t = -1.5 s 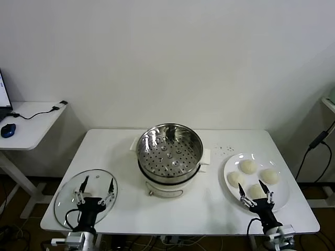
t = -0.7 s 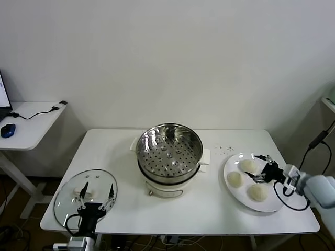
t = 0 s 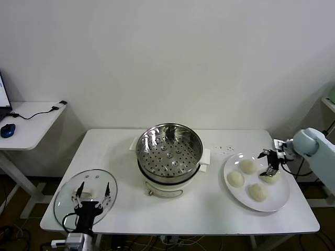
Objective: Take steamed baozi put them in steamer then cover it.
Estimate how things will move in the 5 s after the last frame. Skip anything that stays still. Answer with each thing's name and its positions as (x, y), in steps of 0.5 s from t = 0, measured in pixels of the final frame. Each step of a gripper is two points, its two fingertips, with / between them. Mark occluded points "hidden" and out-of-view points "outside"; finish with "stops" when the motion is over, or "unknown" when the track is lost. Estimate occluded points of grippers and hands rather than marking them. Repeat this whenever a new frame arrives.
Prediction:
white baozi: (248, 167) (248, 167) (247, 166) (245, 162) (235, 142) (200, 119) (174, 129) (170, 140) stops
robot's left gripper: (84, 182)/(108, 183) (83, 183)/(107, 183) (82, 184)/(105, 184) (81, 186)/(104, 185) (82, 187)/(105, 186) (81, 188)/(104, 187) (80, 187)/(104, 186) (79, 188)/(103, 188) (80, 189)/(104, 188) (81, 188)/(105, 187) (82, 188)/(106, 187)
robot's right gripper: (256, 158)/(258, 175) (249, 158)/(253, 174) (247, 160)/(251, 174) (247, 159)/(250, 171) (228, 131)/(235, 143) (185, 115)/(199, 123) (164, 131)/(179, 133) (163, 142)/(178, 142) (162, 138)/(181, 138) (182, 118)/(200, 128) (225, 131)/(231, 149)

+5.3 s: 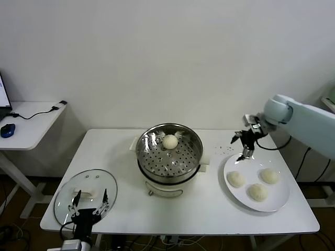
white baozi: (236, 179) (236, 179) (235, 178) (236, 171) (227, 143) (193, 120) (165, 136) (159, 147) (155, 154) stops
robot's right gripper: (236, 152)/(240, 169) (239, 169)/(242, 186) (235, 173)/(238, 188) (236, 168)/(239, 181) (228, 130)/(230, 143) (186, 118)/(188, 131) (163, 136)/(166, 149) (156, 148)/(158, 162) (158, 142)/(161, 158) (191, 131)/(196, 148) (237, 154)/(244, 172)

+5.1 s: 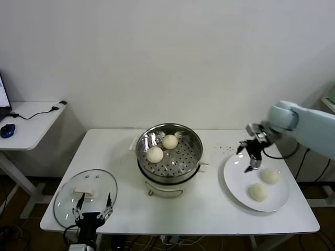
white baozi: (258, 192) (258, 192) (256, 185) (253, 178) (234, 151) (198, 136) (178, 148) (172, 165) (171, 168) stops
robot's left gripper: (85, 193)/(110, 193) (86, 193)/(110, 193) (86, 195)/(111, 195) (86, 196)/(110, 196) (86, 198)/(111, 198) (86, 198)/(110, 198) (83, 201)/(108, 201) (83, 202)/(107, 201) (84, 201)/(109, 201) (85, 201)/(110, 202) (83, 199)/(108, 200)
robot's right gripper: (243, 160)/(250, 178) (256, 181)/(263, 199) (255, 184)/(261, 201) (252, 179)/(258, 193) (228, 138)/(240, 149) (181, 132)/(197, 137) (166, 158)/(182, 159) (163, 170)/(182, 170) (163, 158)/(183, 159) (191, 128)/(206, 142) (240, 143)/(247, 161)

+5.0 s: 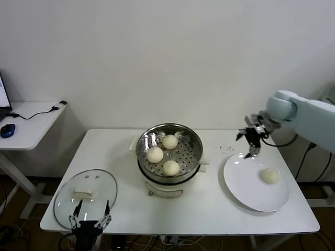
white baozi: (270, 176) (270, 176) (270, 176) (270, 176) (270, 174) (253, 156) (215, 133) (191, 133) (185, 142) (185, 149) (185, 153)
robot's left gripper: (83, 199)/(108, 200) (84, 201)/(109, 201) (82, 204)/(107, 204) (81, 205)/(106, 205) (82, 206)/(107, 206) (86, 204)/(111, 204) (91, 199)/(116, 200) (92, 200)/(117, 201) (91, 201)/(115, 202) (92, 200)/(116, 201) (94, 199)/(118, 200)
robot's right gripper: (243, 145)/(249, 163) (266, 162)/(272, 179) (270, 166)/(276, 183) (267, 169)/(273, 185) (268, 170)/(273, 183) (249, 148)/(252, 161) (211, 123)/(213, 136) (188, 129)/(191, 142) (184, 144)/(188, 156) (184, 146)/(189, 161) (186, 138)/(191, 153)

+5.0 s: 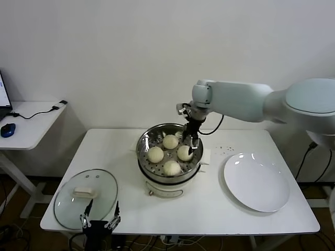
glass lid with white handle: (85, 199) (85, 199) (85, 199) (85, 199) (85, 199) (85, 199) (85, 199) (85, 199) (85, 199) (81, 195) (80, 177)
robot's left gripper: (93, 199)/(118, 201) (91, 197)/(116, 199) (89, 193)/(114, 195) (88, 188)/(113, 191) (83, 177)/(103, 187) (87, 180)/(92, 193) (80, 181)/(82, 194) (82, 175)/(86, 188) (84, 177)/(87, 184) (84, 178)/(84, 179) (76, 160)/(77, 161)
robot's right gripper: (186, 139)/(191, 154) (196, 124)/(199, 141) (201, 112)/(194, 129) (219, 115)/(205, 127) (245, 137)/(228, 143) (258, 158)/(240, 161) (260, 167)/(241, 170) (260, 173)/(242, 176) (258, 175)/(240, 179) (257, 176)/(239, 179) (257, 172)/(238, 177)

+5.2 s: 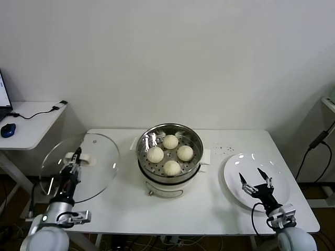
glass lid with white handle: (80, 168) (105, 151) (131, 149) (158, 148) (169, 148) stops
robot's left gripper: (79, 148)/(80, 149) (104, 129)/(105, 131) (139, 126)/(139, 127) (162, 127)/(163, 129) (170, 128)/(170, 130) (171, 130)/(171, 131) (170, 131)/(171, 132) (170, 131)/(170, 133) (169, 129)/(169, 136) (161, 126)/(165, 141) (130, 132)/(143, 147)
robot's right gripper: (256, 170)/(238, 175) (257, 167)/(238, 171) (260, 168)/(241, 173) (263, 169)/(244, 173) (265, 170)/(247, 175) (266, 171)/(247, 175) (265, 172)/(246, 176) (265, 172)/(246, 176) (266, 171)/(247, 176) stops

